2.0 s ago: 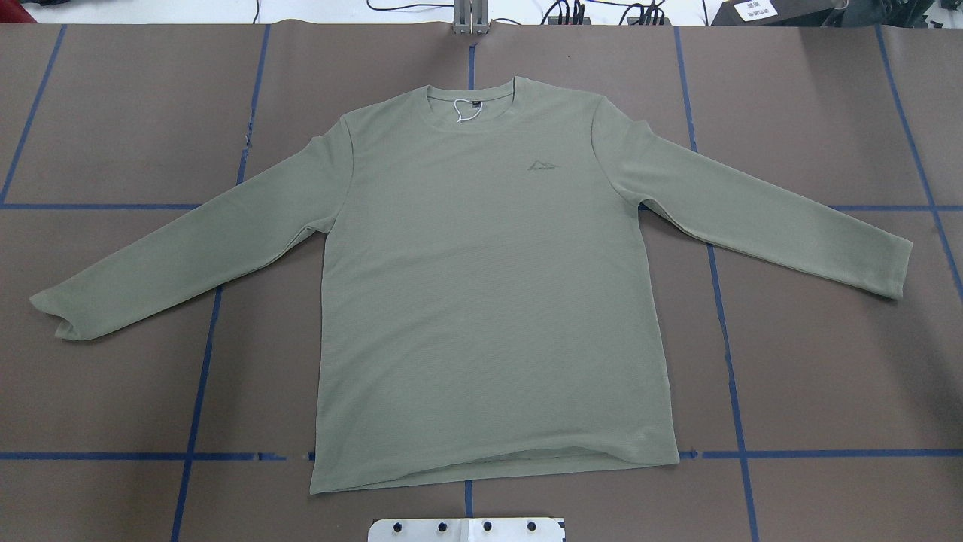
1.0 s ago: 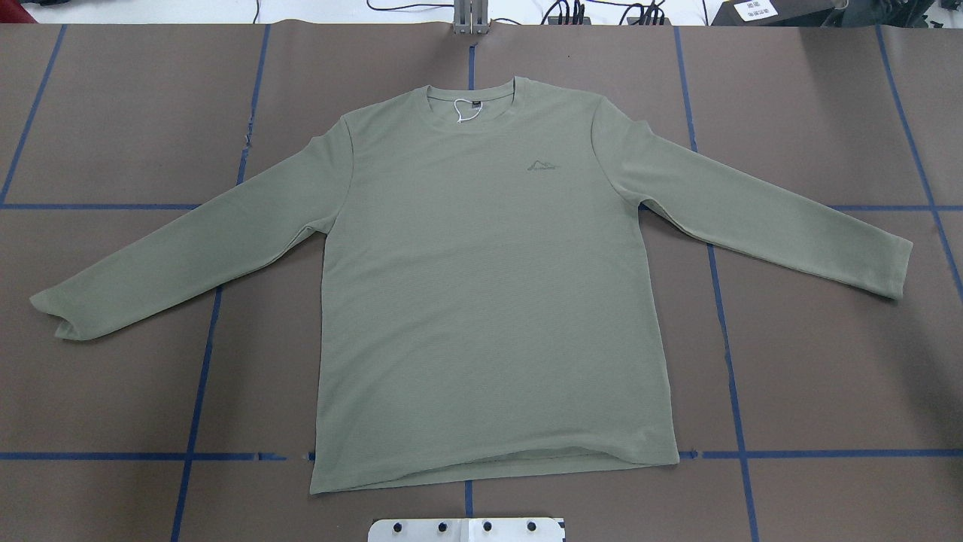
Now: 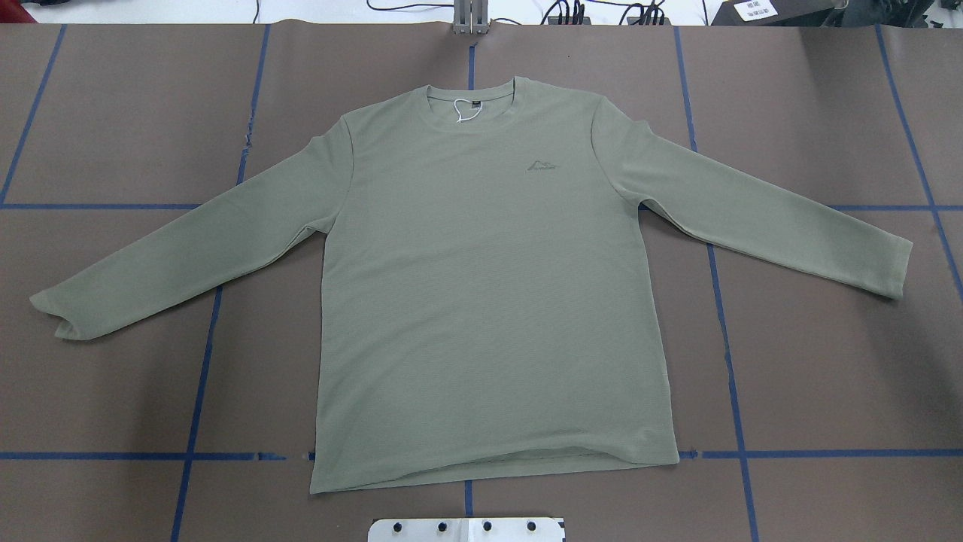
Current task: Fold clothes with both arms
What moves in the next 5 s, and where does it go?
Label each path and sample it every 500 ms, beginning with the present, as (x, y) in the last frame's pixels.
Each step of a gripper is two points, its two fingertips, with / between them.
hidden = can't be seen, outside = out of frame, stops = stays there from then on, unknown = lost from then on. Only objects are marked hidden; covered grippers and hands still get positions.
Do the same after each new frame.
robot's right gripper: outside (908, 186)/(953, 186) (881, 218)/(916, 218) (886, 235)/(915, 234) (887, 238)/(912, 238) (890, 238)/(907, 237) (891, 239)/(918, 238) (891, 238)/(923, 237) (891, 239)/(918, 238) (897, 238)/(903, 238) (887, 222)/(889, 222)

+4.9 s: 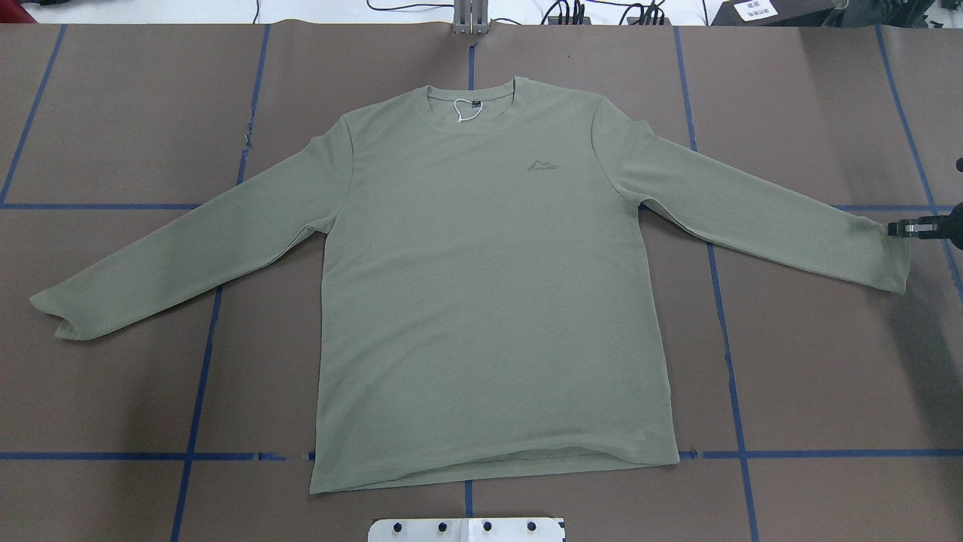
green long-sleeve shirt: (480, 279) (480, 277) (469, 277) (457, 280) (450, 283) stops
robot's right gripper: (890, 228)/(892, 228) (873, 178)/(875, 179) (810, 105)/(812, 105) (644, 81)/(646, 82) (494, 89)/(496, 90) (438, 86)/(440, 87) (388, 115)/(390, 116) (368, 139)/(370, 139) (334, 132)/(354, 137) (324, 90)/(385, 109) (474, 54)/(537, 62)

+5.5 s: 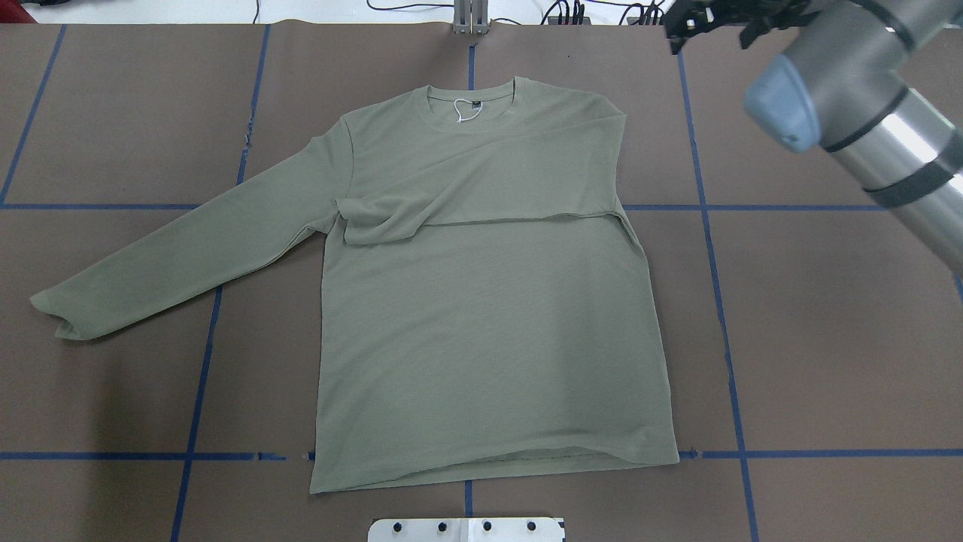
robot's left gripper: outside outside (0, 270)/(34, 303) (25, 265)/(53, 291) (32, 274)/(59, 300) (36, 280)/(62, 307) (44, 287)/(65, 310) (53, 292)/(68, 310) (59, 297)/(70, 310) (61, 306)/(63, 308) (66, 313)/(67, 314)
robot's right gripper: (683, 51)/(747, 45) (845, 87)/(907, 77) (871, 99)/(934, 89) (873, 101)/(936, 90) (877, 105)/(941, 95) stops

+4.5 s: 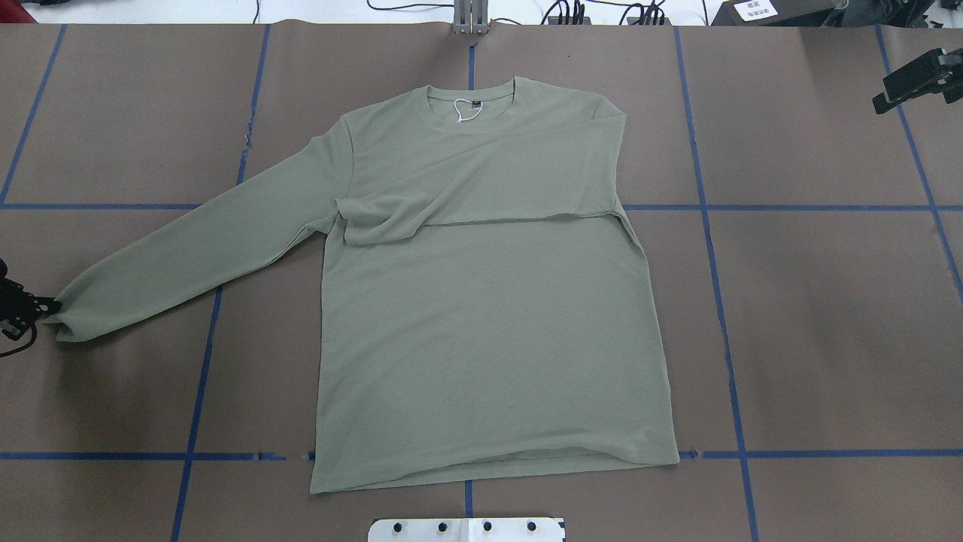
green long-sleeve shirt: (445, 285) (445, 285) (447, 284) (458, 282) (469, 282) (478, 286) (485, 290) stops
robot's left gripper: (61, 305)/(63, 308) (66, 313)/(67, 314) (82, 263)/(83, 264) (139, 149)/(140, 150) (251, 89)/(253, 90) (432, 111)/(433, 112) (534, 164)/(535, 164) (567, 201)/(568, 201) (576, 212)/(600, 213) (555, 186)/(613, 188) (450, 192)/(507, 202)
robot's right gripper: (878, 107)/(942, 97) (878, 107)/(941, 97) (890, 112)/(955, 101) (938, 126)/outside outside outside outside outside outside outside (871, 161)/(929, 161)

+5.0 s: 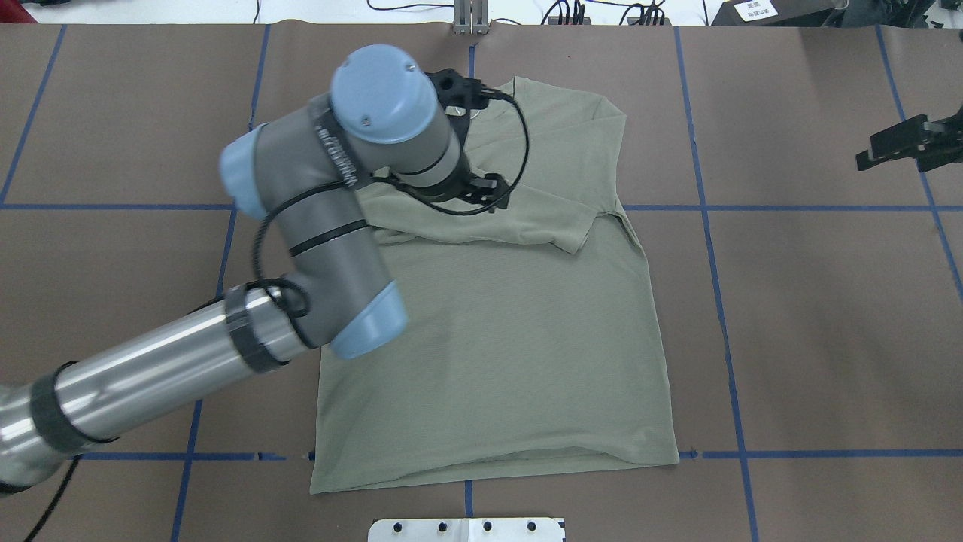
robot's left gripper: (434, 196)/(492, 207) (304, 250)/(362, 263) (284, 353)/(340, 356) (298, 445)/(342, 441) (301, 472)/(340, 470) (303, 475)/(336, 473) (308, 477)/(335, 476) (321, 481)/(326, 481) (327, 474)/(328, 474) (334, 466)/(336, 466) (337, 465)/(339, 465)
robot's right gripper: (857, 165)/(914, 167) (735, 254)/(795, 264) (721, 341)/(778, 353) (709, 366)/(766, 378) (707, 367)/(764, 379) (706, 367)/(763, 379) (707, 367)/(763, 379) (706, 369)/(763, 381) (699, 379)/(754, 395) (681, 402)/(731, 418) (663, 427)/(718, 442)

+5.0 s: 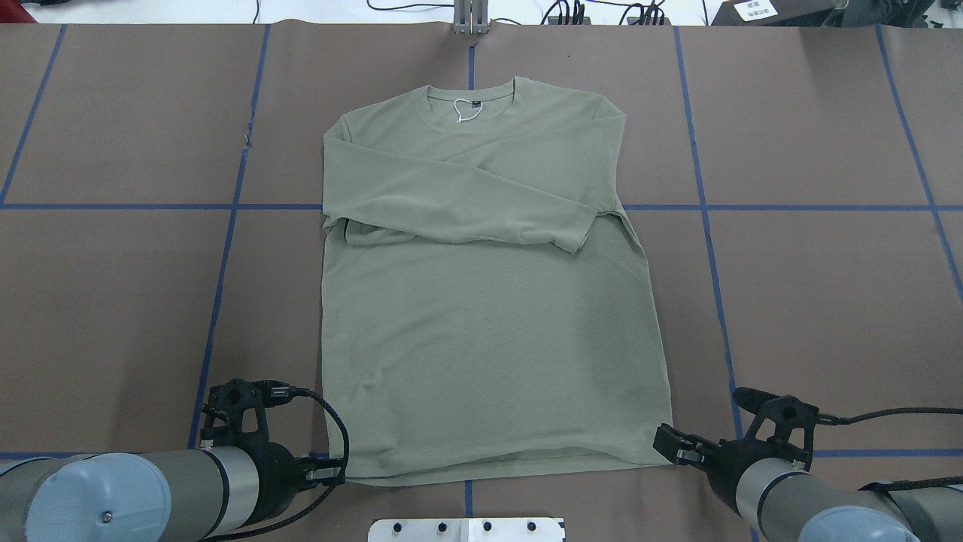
green long-sleeve shirt: (489, 292) (489, 292) (489, 292) (489, 292) (489, 292) (489, 292) (490, 294) (482, 347) (472, 346) (466, 272) (465, 261)
robot's left gripper: (337, 465)/(339, 465) (336, 465)/(338, 465) (336, 465)/(337, 465) (336, 465)/(338, 465) (337, 465)/(338, 465) (337, 465)/(339, 465) (336, 466)/(338, 466) (281, 510)/(284, 510) (259, 462)/(261, 462) (271, 269)/(273, 269) (271, 159)/(273, 159)
robot's right gripper: (663, 429)/(717, 444) (646, 436)/(693, 448) (646, 437)/(688, 448) (649, 444)/(679, 452) (658, 446)/(682, 452) (669, 448)/(677, 450) (668, 449)/(670, 449) (706, 465)/(708, 466) (709, 418)/(712, 419) (651, 278)/(653, 278) (618, 176)/(620, 177)

